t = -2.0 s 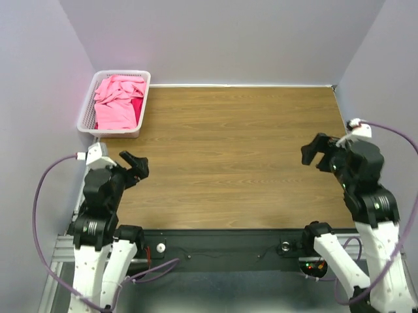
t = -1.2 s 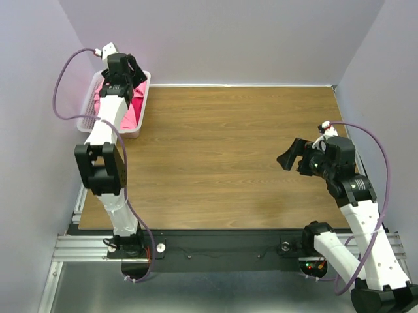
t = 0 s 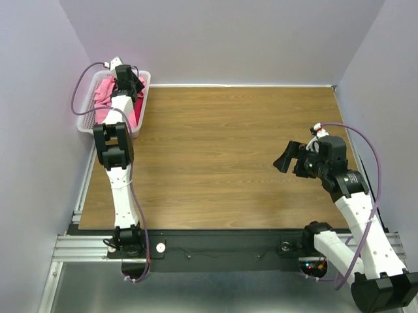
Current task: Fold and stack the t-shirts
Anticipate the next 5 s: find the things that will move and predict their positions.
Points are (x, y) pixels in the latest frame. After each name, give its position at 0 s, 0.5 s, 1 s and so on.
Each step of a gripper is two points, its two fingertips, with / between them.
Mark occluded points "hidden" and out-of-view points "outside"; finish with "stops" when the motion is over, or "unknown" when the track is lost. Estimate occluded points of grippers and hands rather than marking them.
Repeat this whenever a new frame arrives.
pink t-shirt: (118, 102) (118, 102) (118, 101) (136, 90) (184, 90) (234, 145) (254, 176) (253, 178) (252, 179) (250, 179) (249, 180)
robot's left gripper: (134, 88)/(139, 84) (138, 83)/(141, 81) (139, 90)/(139, 90) (126, 44)/(126, 44) (233, 3)/(233, 3) (236, 58)/(236, 58) (184, 139)/(184, 139) (170, 147)/(170, 147) (169, 147)/(169, 147) (166, 146)/(166, 146) (163, 148)/(163, 148)
robot's right gripper: (273, 163)/(292, 166) (272, 166)/(290, 169) (272, 166)/(290, 169) (274, 164)/(293, 167) (294, 152)/(315, 157) (291, 153)/(312, 157) (278, 164)/(298, 169) (295, 169)/(308, 175) (295, 170)/(308, 177) (288, 148)/(298, 153) (316, 157)/(323, 162)

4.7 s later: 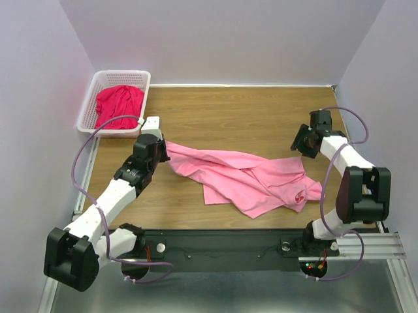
pink t-shirt: (249, 179) (249, 181) (249, 181) (249, 181) (244, 179) (239, 179) stops
robot's left gripper: (164, 146)/(164, 146) (163, 149)/(163, 149) (165, 149)/(165, 149) (165, 149)/(165, 149) (159, 147)/(159, 147) (153, 153)/(153, 153) (162, 154)/(162, 154) stops
robot's right gripper: (294, 149)/(304, 154) (311, 170)/(317, 175) (302, 171)/(307, 176) (299, 172)/(303, 176) (308, 160)/(308, 160) (305, 162)/(305, 163) (299, 159)/(306, 165) (297, 158)/(308, 167) (293, 168)/(303, 175) (294, 166)/(303, 172) (293, 172)/(300, 177)

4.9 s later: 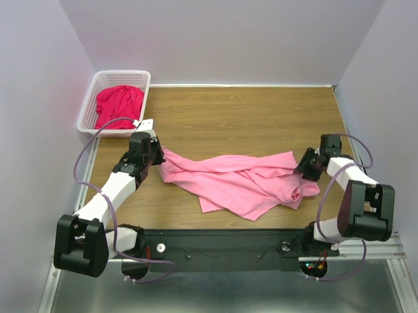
pink t-shirt: (241, 181) (241, 181) (241, 181) (240, 174) (234, 139) (229, 103) (224, 81) (225, 114) (228, 132) (230, 150) (230, 157)
robot's left gripper: (162, 152)/(162, 152) (162, 152)/(162, 152) (162, 152)/(162, 152) (162, 152)/(162, 152) (159, 151)/(159, 151) (131, 74)/(131, 74) (105, 49)/(105, 49) (81, 73)/(81, 73) (140, 66)/(140, 66) (164, 113)/(164, 113) (163, 104)/(163, 104)
robot's right gripper: (293, 171)/(301, 176) (294, 164)/(301, 169) (296, 165)/(302, 169) (300, 167)/(301, 168) (306, 157)/(306, 157) (350, 57)/(350, 57) (392, 17)/(392, 17) outside (372, 17)/(372, 17) (304, 99)/(304, 99) (298, 96)/(298, 96)

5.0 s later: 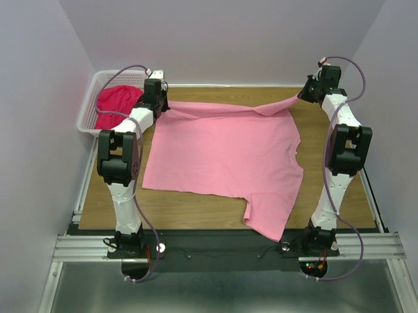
pink t-shirt: (230, 157) (227, 160) (228, 164) (228, 166) (229, 168) (229, 168) (229, 168) (233, 167) (244, 168) (249, 169) (249, 169)
robot's left gripper: (163, 104)/(163, 104) (157, 104)/(157, 104) (157, 108)/(157, 108) (157, 116)/(157, 116) (157, 126)/(157, 126) (156, 125)/(159, 125) (151, 123)/(164, 120) (167, 161)/(178, 157) (173, 169)/(183, 164) (161, 136)/(172, 131) (162, 136)/(173, 132)
robot's right gripper: (298, 96)/(298, 96) (300, 102)/(300, 102) (299, 122)/(299, 122) (298, 136)/(298, 136) (291, 156)/(291, 156) (290, 154)/(292, 156) (289, 140)/(296, 146) (282, 163)/(290, 170) (303, 155)/(311, 164) (300, 134)/(311, 142) (294, 131)/(305, 138)

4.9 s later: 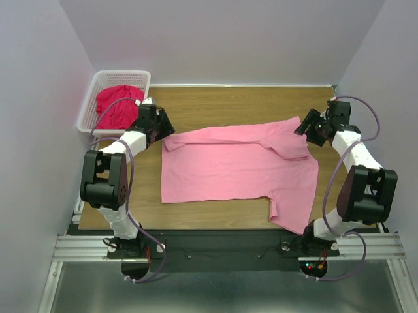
robot's left gripper: (162, 135)/(173, 130) (164, 133)/(173, 131) (171, 135)/(174, 135) (167, 135)/(173, 134) (171, 138)/(171, 138) (174, 145)/(174, 145) (168, 165)/(180, 161) (170, 164)/(181, 158) (172, 165)/(179, 158) (170, 169)/(176, 162) (171, 168)/(177, 161)
robot's right gripper: (294, 131)/(305, 138) (293, 132)/(304, 139) (292, 134)/(302, 141) (291, 134)/(302, 141) (291, 134)/(301, 141) (291, 135)/(301, 142) (292, 138)/(302, 146) stops

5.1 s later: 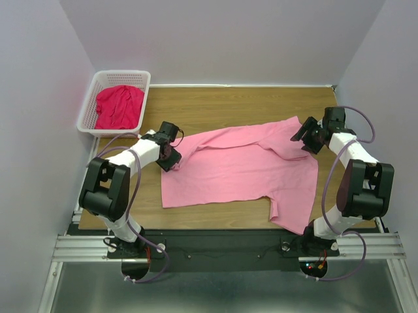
robot's left gripper: (172, 168)/(177, 163) (173, 169)/(178, 165) (173, 171)/(177, 167) (173, 171)/(176, 168) (174, 168)/(174, 168) (175, 165)/(175, 165) (175, 165)/(175, 165) (175, 165)/(175, 165) (175, 165)/(175, 165) (164, 153)/(164, 153) (157, 113)/(157, 113)
robot's right gripper: (291, 139)/(301, 147) (291, 139)/(301, 147) (291, 139)/(301, 147) (291, 139)/(301, 147) (294, 142)/(304, 150) (299, 147)/(309, 154) (303, 150)/(312, 157) (304, 151)/(310, 156) (304, 155)/(307, 158) (309, 146)/(309, 146) (318, 104)/(318, 104)

